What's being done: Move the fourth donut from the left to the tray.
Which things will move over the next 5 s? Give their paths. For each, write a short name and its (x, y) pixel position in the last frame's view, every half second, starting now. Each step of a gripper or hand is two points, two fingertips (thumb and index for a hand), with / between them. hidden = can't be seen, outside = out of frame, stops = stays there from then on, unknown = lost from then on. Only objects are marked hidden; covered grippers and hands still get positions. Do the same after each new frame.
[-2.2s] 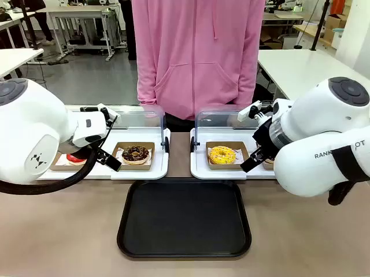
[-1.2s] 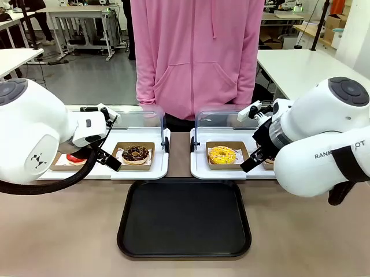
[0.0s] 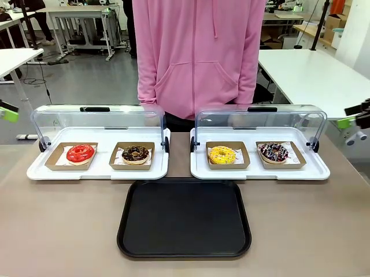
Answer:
robot's left gripper: (20, 122)/(20, 114) outside stops
robot's right gripper: (344, 115)/(337, 124) (355, 113)/(352, 121) stops

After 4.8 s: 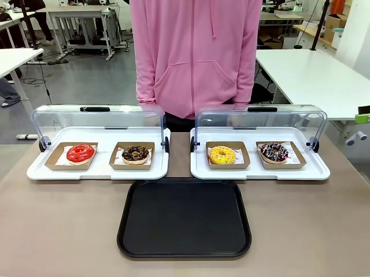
hand on the left: (156, 123)/(152, 131) (156, 123)/(152, 131) (156, 123)/(152, 131) (157, 123)/(152, 131) (157, 123)/(153, 131) (157, 123)/(153, 131) (157, 123)/(153, 131) (156, 123)/(152, 131) (156, 123)/(151, 131) (151, 123)/(147, 131) (140, 125)/(135, 132)
hand on the right: (230, 123)/(234, 131) (230, 123)/(234, 131) (230, 123)/(234, 131) (231, 123)/(235, 131) (231, 123)/(235, 131) (231, 123)/(235, 131) (231, 123)/(235, 131) (242, 112)/(246, 122) (272, 84)/(276, 101) (280, 97)/(284, 110) (279, 98)/(283, 110)

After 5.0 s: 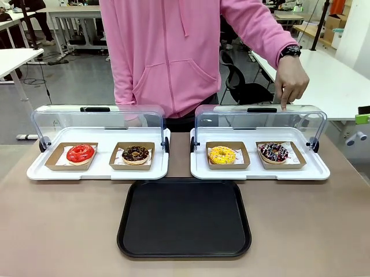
hand on the left: (140, 125)/(135, 132) (148, 124)/(143, 132) (154, 124)/(149, 132) stops
robot's right gripper: (356, 113)/(354, 120) (356, 113)/(354, 120) (335, 106)/(332, 120) (312, 127)/(314, 150) (307, 140)/(311, 164) (307, 140)/(311, 164) (300, 146)/(306, 169) (294, 147)/(301, 169) (292, 152)/(300, 173) (295, 162)/(296, 166) (294, 165)/(296, 169)

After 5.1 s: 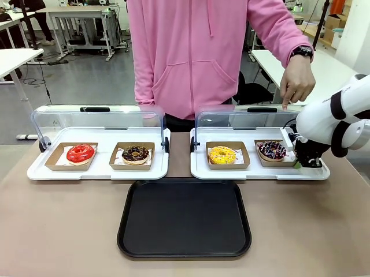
chocolate donut with pink and white sprinkles in a cardboard box: (278, 153) (278, 153) (275, 151) (270, 148) (263, 146) (248, 145) (247, 145) (230, 150) (199, 169) (178, 196) (174, 207)
hand on the right: (282, 98)/(284, 109) (241, 118)/(244, 126) (231, 122)/(235, 130) (230, 123)/(234, 130) (229, 123)/(233, 131) (229, 123)/(233, 131) (229, 123)/(233, 131) (228, 123)/(232, 131) (228, 123)/(232, 131) outside (227, 123)/(231, 131)
robot's right gripper: (294, 166)/(295, 168) (295, 167)/(295, 167) (294, 166)/(294, 166) (292, 158)/(292, 159) (284, 163)/(284, 163) (264, 164)/(264, 164) (268, 163)/(268, 163) (249, 168)/(249, 168) (215, 189)/(215, 189) (197, 220)/(197, 220) (192, 230)/(192, 231)

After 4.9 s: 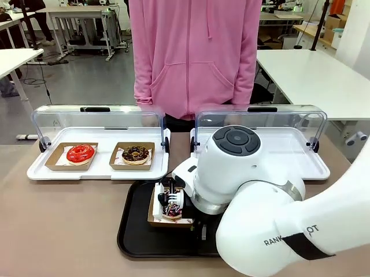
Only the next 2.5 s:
robot's right gripper: (193, 229)/(193, 230) (192, 226)/(193, 238) (192, 218)/(192, 235) (197, 193)/(196, 225) (199, 192)/(199, 225) (199, 193)/(199, 226)

